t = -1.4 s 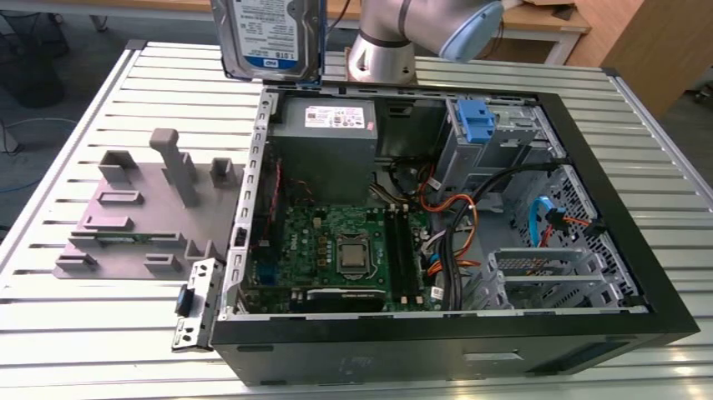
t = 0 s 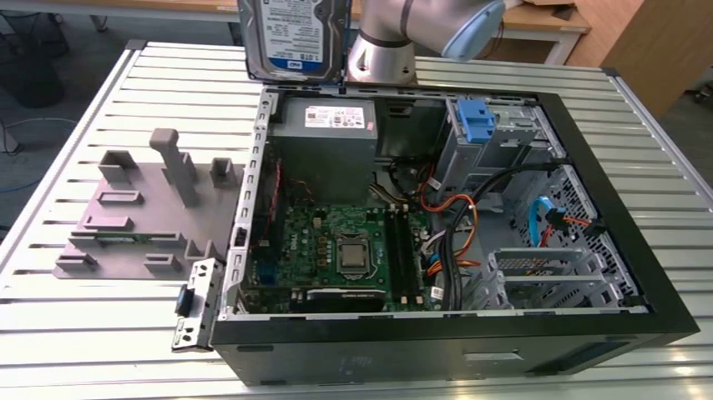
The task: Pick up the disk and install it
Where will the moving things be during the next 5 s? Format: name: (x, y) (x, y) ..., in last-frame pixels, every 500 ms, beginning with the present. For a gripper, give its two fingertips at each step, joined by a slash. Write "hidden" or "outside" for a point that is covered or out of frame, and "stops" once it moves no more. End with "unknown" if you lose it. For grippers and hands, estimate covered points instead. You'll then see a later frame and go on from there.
hard disk in blue caddy: (294, 16) (306, 16) (319, 17) (329, 18) (331, 19) (333, 20) (335, 21) (337, 22) (341, 23) (347, 25) (353, 27)

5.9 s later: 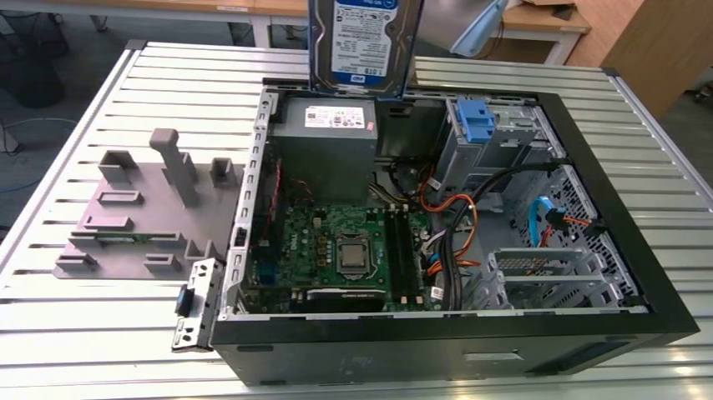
hard disk in blue caddy: (363, 31) (365, 34) (367, 38) (369, 41) (369, 43) (369, 46) (370, 48) (370, 50) (370, 56) (371, 62) (371, 69)
gripper: outside outside outside outside outside outside outside/(369, 1) outside/(369, 6) outside/(370, 12) (371, 4)/(370, 19) (371, 12)/(370, 27)

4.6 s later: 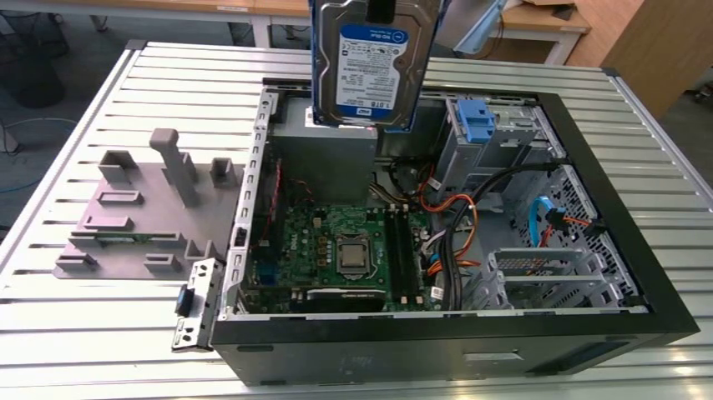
hard disk in blue caddy: (371, 63) (371, 70) (371, 72) (372, 74) (385, 77) (398, 79) (405, 83) (410, 89) (413, 97) (416, 105) (419, 112)
gripper: (371, 6)/(370, 21) (371, 13)/(370, 29) (371, 19)/(370, 35) (372, 20)/(372, 36) (384, 22)/(384, 38) (399, 24)/(400, 40) (407, 29)/(408, 45) (411, 37)/(412, 53) (414, 45)/(415, 62) (417, 53)/(418, 70) (420, 62)/(421, 80)

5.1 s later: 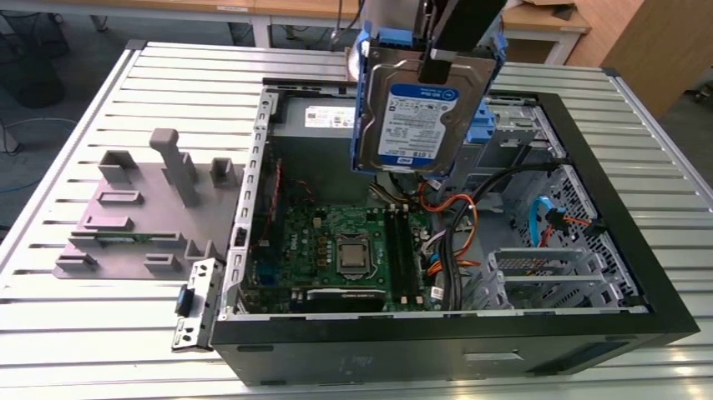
hard disk in blue caddy: (420, 113) (422, 122) (424, 131) (427, 141) (429, 150) (432, 161) (437, 173) (441, 185) (445, 197) (449, 201) (454, 204)
gripper: (420, 64)/(422, 82) (423, 73)/(424, 92) (425, 82)/(427, 102) (427, 92)/(430, 113) (430, 102)/(433, 124) (434, 114)/(437, 137) (438, 126)/(441, 150) (442, 137)/(445, 162) (445, 146)/(449, 173) (448, 153)/(452, 181) (452, 154)/(456, 182)

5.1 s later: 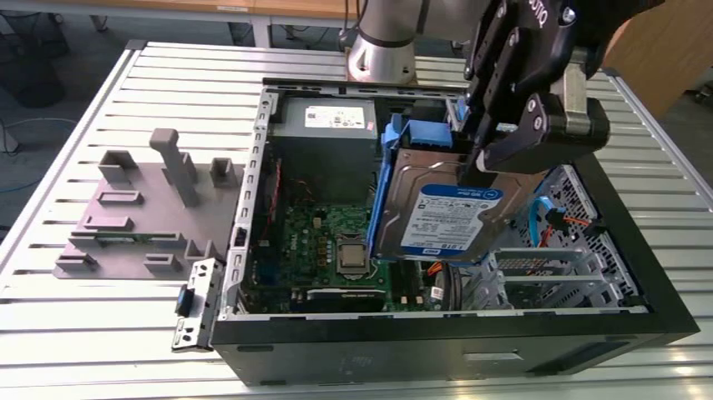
hard disk in blue caddy: (455, 204) (470, 205) (489, 206) (507, 206) (524, 206) (542, 207) (560, 207) (577, 208) (586, 209) (595, 211) (603, 212)
gripper: (454, 155)/(459, 182) (471, 155)/(476, 183) (492, 156)/(498, 183) (512, 157)/(519, 184) (532, 158)/(541, 184) (553, 158)/(562, 185) (573, 159)/(583, 186) (592, 161)/(603, 187) (608, 163)/(621, 189) (617, 165)/(630, 190) (619, 166)/(632, 192)

